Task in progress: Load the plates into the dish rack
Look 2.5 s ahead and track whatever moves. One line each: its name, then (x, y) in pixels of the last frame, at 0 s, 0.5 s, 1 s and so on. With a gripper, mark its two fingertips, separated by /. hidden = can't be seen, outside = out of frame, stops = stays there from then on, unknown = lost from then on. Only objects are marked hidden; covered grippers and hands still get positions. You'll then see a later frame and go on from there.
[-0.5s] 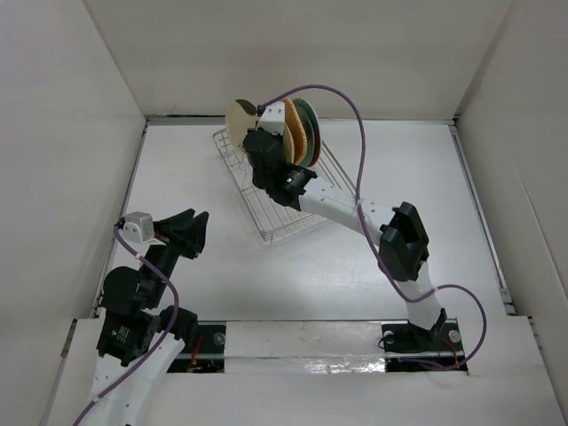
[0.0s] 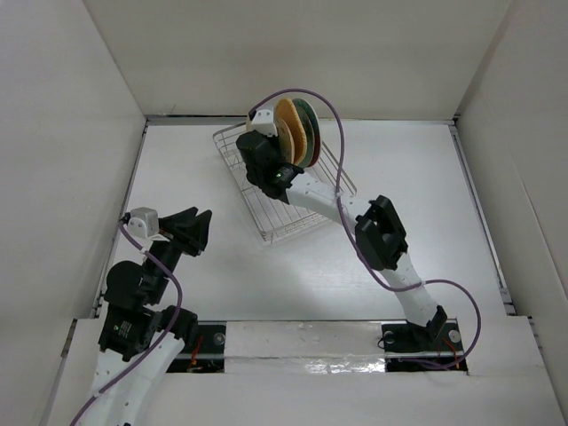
small cream plate with a dark patch: (257, 140) hidden hidden hidden (260, 158) (260, 158)
robot's left gripper: (197, 207)/(209, 209) (201, 206)/(213, 208) (201, 205)/(214, 208) (199, 205)/(218, 209) (195, 204)/(221, 208) (195, 203)/(223, 209)
robot's right gripper: (277, 137)/(277, 137) (280, 140)/(280, 140) (273, 157)/(273, 157) (264, 176)/(284, 172) (309, 160)/(326, 160) (392, 189)/(394, 190)

